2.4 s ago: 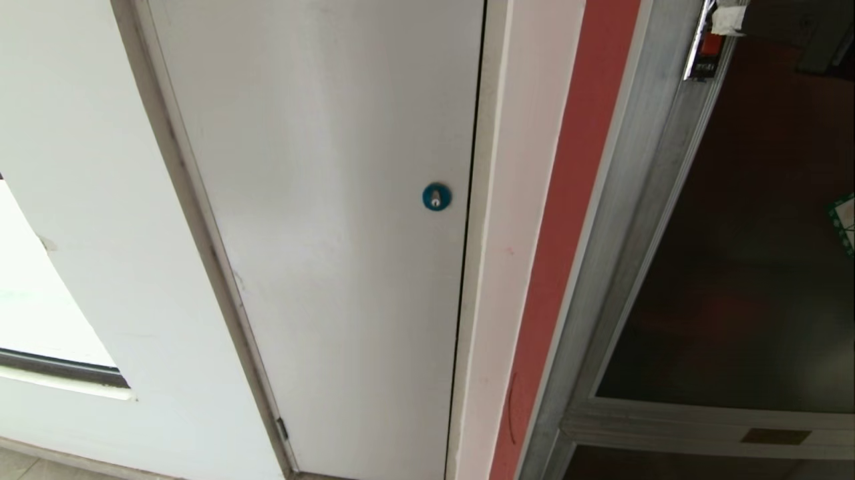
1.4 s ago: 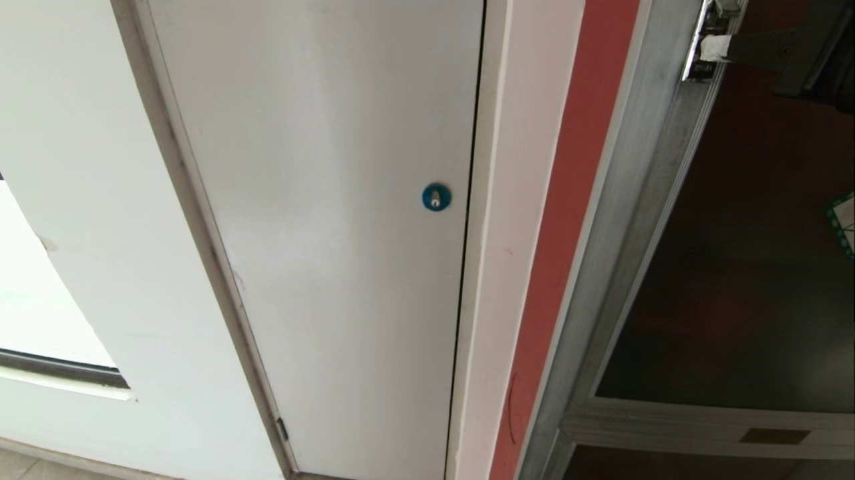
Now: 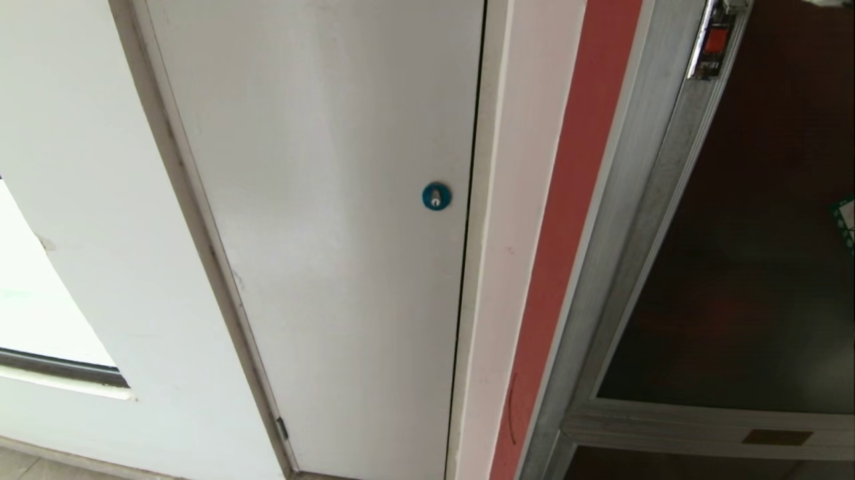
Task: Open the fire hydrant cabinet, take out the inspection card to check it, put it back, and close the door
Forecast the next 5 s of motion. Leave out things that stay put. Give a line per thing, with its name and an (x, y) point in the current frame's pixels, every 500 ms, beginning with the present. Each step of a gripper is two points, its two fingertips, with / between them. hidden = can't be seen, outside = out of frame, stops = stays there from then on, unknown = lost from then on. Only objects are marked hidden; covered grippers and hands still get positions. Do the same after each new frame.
right gripper: (804, 0)/(806, 1) outside outside outside (723, 0)/(723, 3) (731, 0)/(731, 2) (736, 0)/(736, 3) (737, 2)/(737, 8) (727, 10)/(728, 23) (719, 16)/(720, 30) (713, 18)/(714, 31)

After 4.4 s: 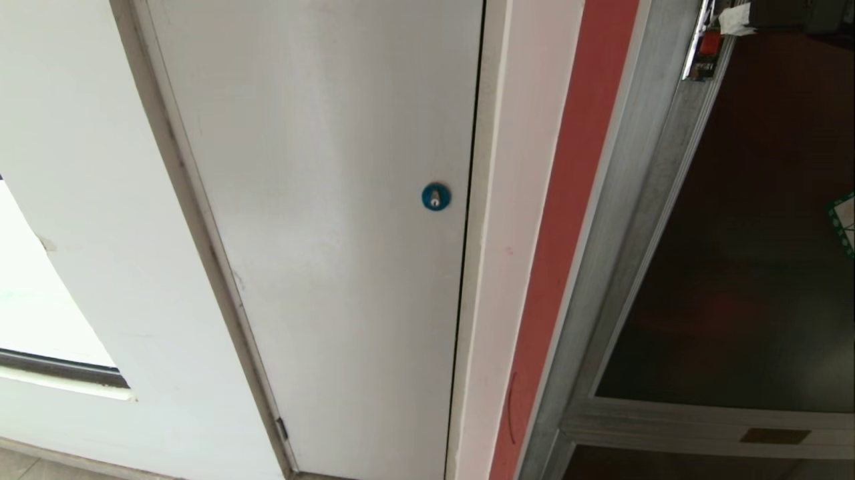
right gripper: (720, 16)/(721, 29) (714, 17)/(715, 31) (709, 21)/(709, 34) (699, 35)/(699, 48) (697, 50)/(697, 63) (715, 67)/(716, 80) (760, 59)/(761, 73) (767, 21)/(767, 36) outside outside outside

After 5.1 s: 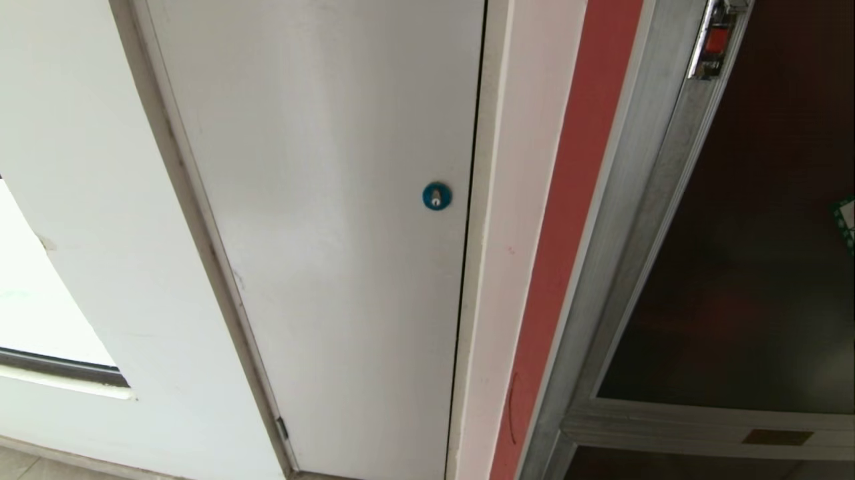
right gripper: outside outside outside outside outside (747, 96)/(747, 111) (699, 116)/(699, 128) (683, 115)/(683, 127) (685, 114)/(685, 126) (707, 111)/(707, 124) (757, 70)/(756, 86)

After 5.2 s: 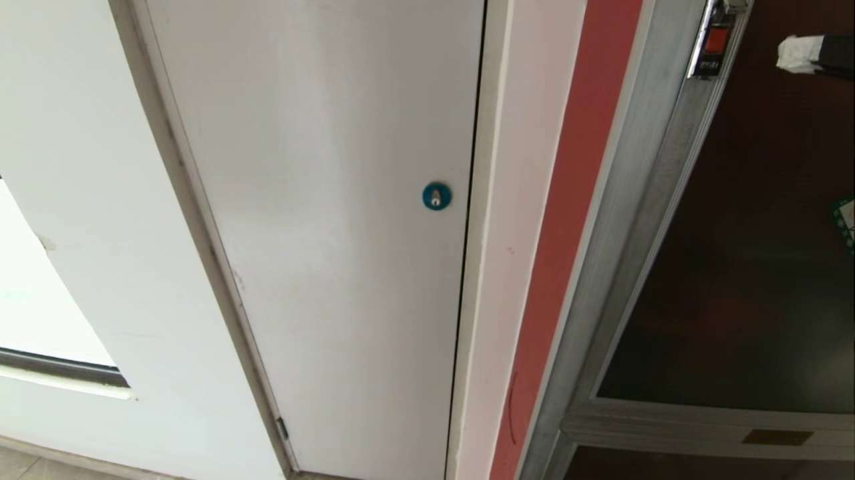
right gripper: (780, 47)/(779, 64) outside outside outside outside (729, 0)/(729, 5) (726, 6)/(727, 19) (718, 15)/(718, 28) stops

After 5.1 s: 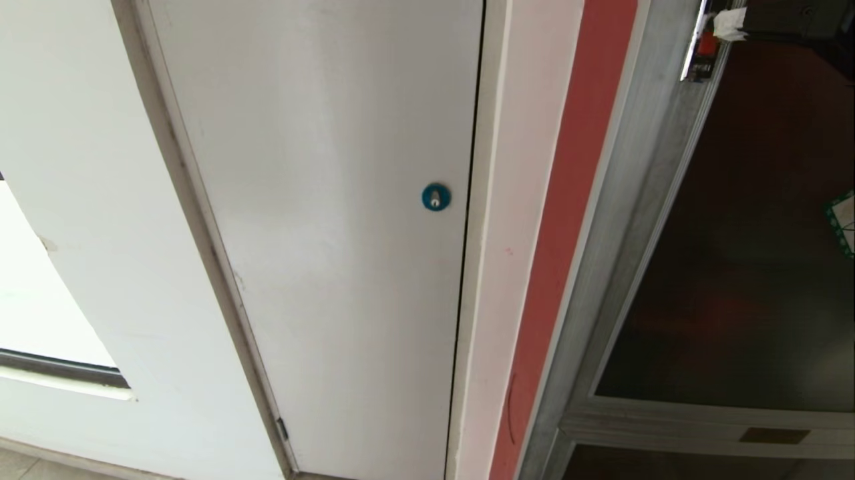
right gripper: (715, 19)/(715, 32) (729, 9)/(729, 22) (749, 1)/(749, 16) outside outside outside outside outside outside outside outside

